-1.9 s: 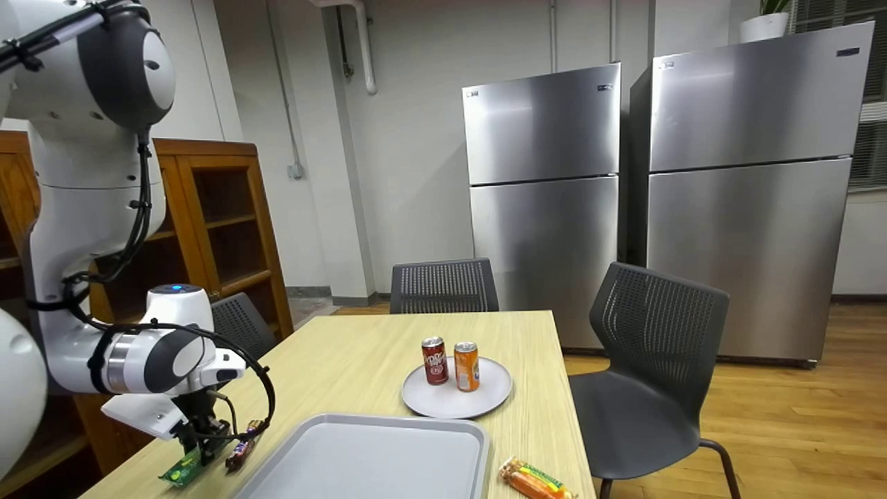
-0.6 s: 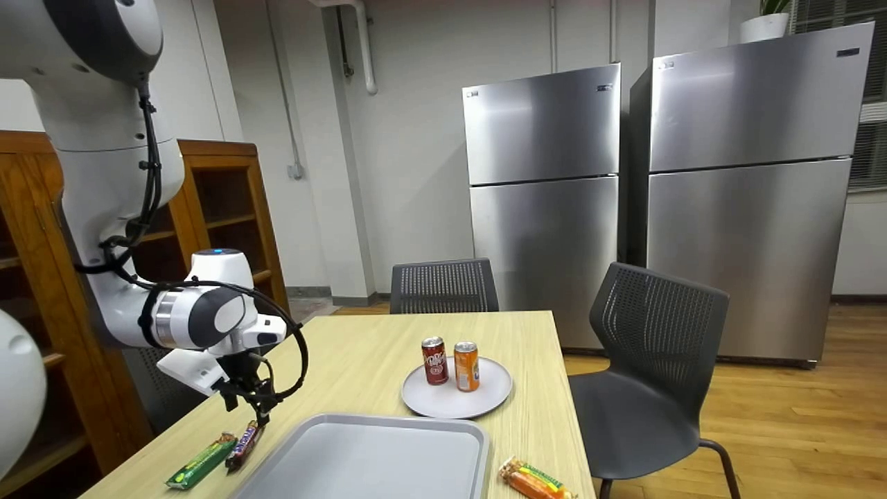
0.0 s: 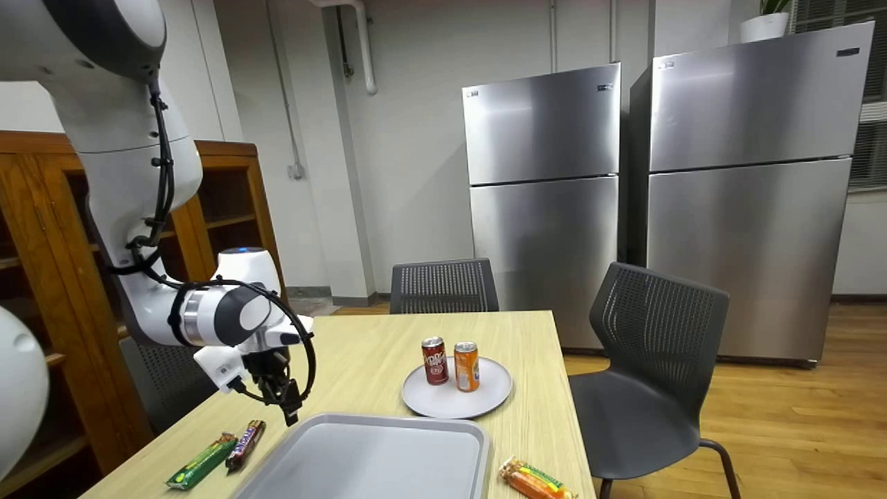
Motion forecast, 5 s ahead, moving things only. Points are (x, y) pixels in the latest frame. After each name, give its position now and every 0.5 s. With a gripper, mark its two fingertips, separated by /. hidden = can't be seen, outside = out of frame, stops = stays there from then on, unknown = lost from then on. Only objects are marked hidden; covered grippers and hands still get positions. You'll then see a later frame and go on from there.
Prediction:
gripper: (293, 420)/(271, 403) (342, 403)/(325, 384) (370, 381)/(351, 365) (398, 373)/(376, 360) (420, 368)/(396, 358) (426, 364)/(401, 355) (434, 361)/(409, 352) (442, 356)/(417, 347) stops

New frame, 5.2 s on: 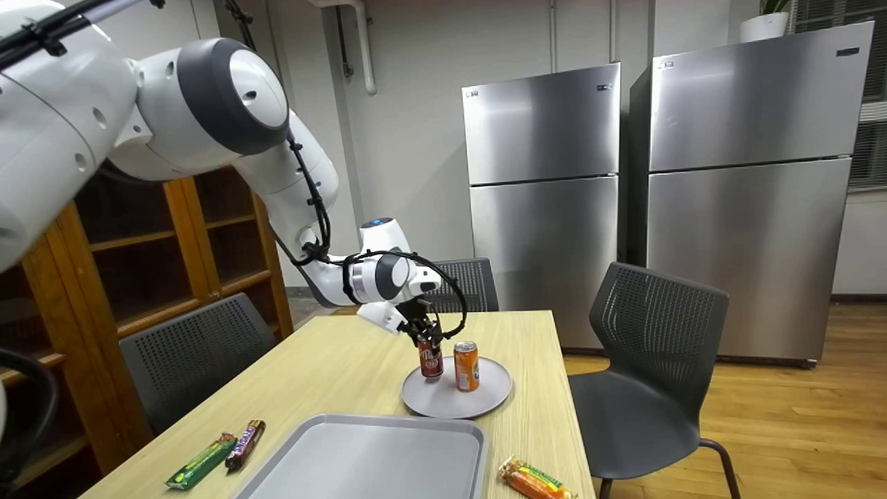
dark red Dr Pepper can: (431, 353) (411, 358) (391, 362) (356, 382) (335, 405) (328, 416) (325, 424) stops
gripper: (437, 352)/(420, 346) (421, 353)/(404, 346) (398, 360)/(380, 352) (362, 379)/(343, 371) (340, 402)/(321, 393) (335, 410)/(315, 402) (332, 418)/(311, 410) (331, 422)/(312, 412) (334, 421)/(307, 407) (346, 404)/(319, 389) (370, 387)/(345, 372)

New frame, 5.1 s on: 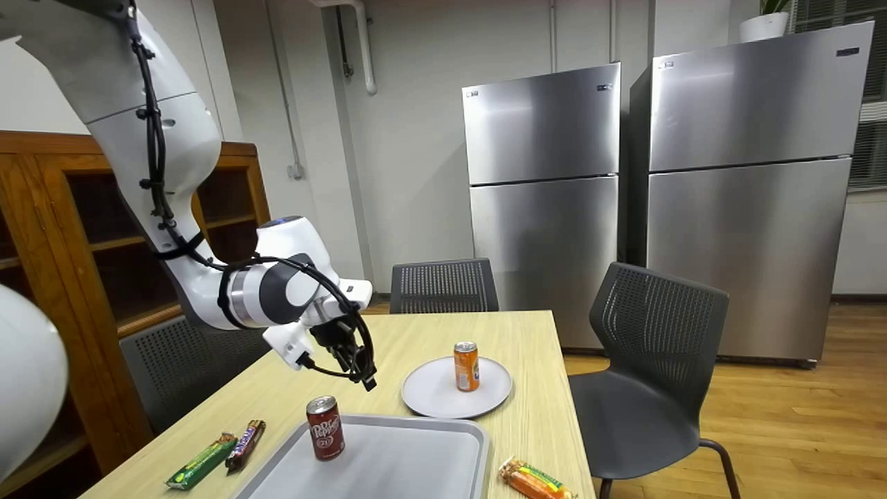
gripper: (372, 386)/(348, 370) (380, 381)/(357, 365) (379, 383)/(357, 367) (395, 373)/(372, 358) (410, 361)/(383, 349) (410, 353)/(378, 343) (430, 344)/(398, 335) (450, 344)/(419, 335) (462, 344)/(432, 335) (471, 345)/(441, 338) (479, 347)/(449, 339)

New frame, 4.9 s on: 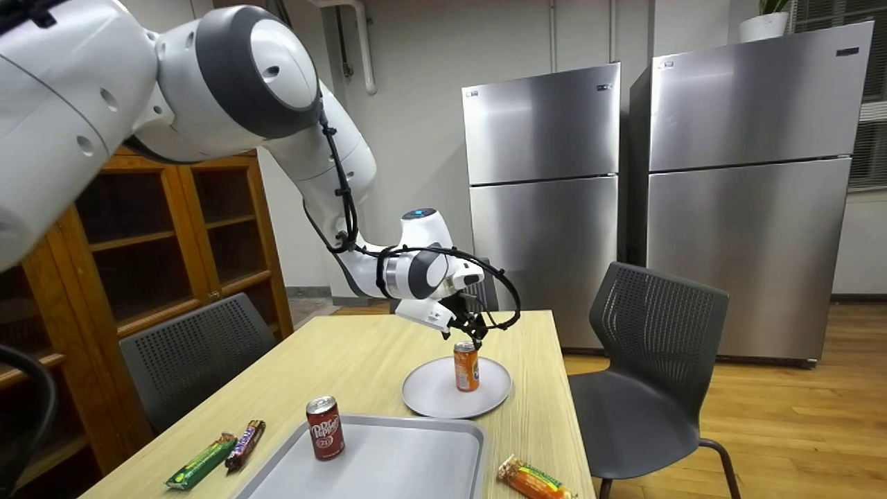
orange soda can: (467, 366) (467, 366) (466, 366) (466, 366) (466, 362) (467, 348) (462, 340) (453, 345) (441, 357) (425, 375) (409, 398)
gripper: (479, 347)/(448, 339) (481, 353)/(451, 345) (483, 357)/(453, 349) (479, 359)/(459, 354) (479, 358)/(459, 353) (481, 342)/(461, 337) (478, 333)/(457, 328) (471, 334)/(449, 327) (459, 345)/(437, 337) (441, 365)/(417, 355) (426, 389)/(402, 379)

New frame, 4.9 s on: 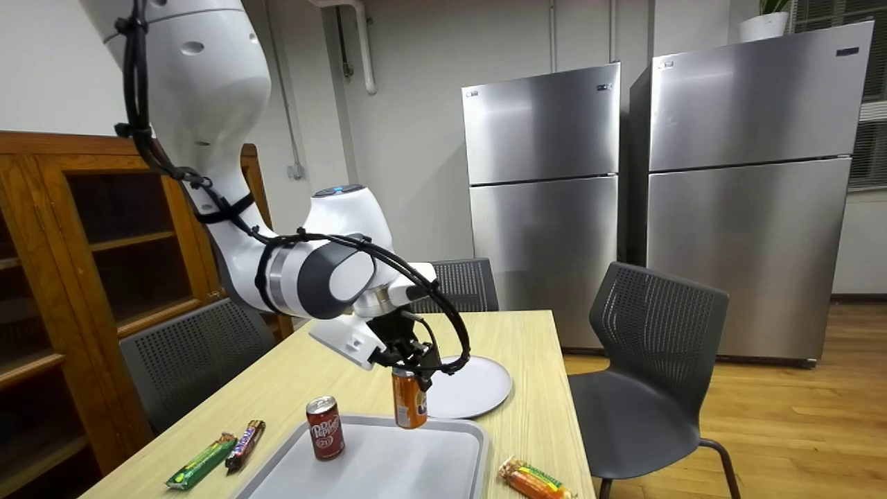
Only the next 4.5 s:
orange soda can: (409, 395) (411, 420) (396, 437) (392, 444) (387, 452) stops
gripper: (427, 386)/(403, 375) (428, 409)/(403, 399) (413, 424)/(389, 415) (409, 435)/(386, 425) (402, 438)/(381, 426) (404, 436)/(382, 424) (401, 434)/(378, 423) (401, 438)/(377, 427) (406, 436)/(372, 422) (409, 408)/(372, 394)

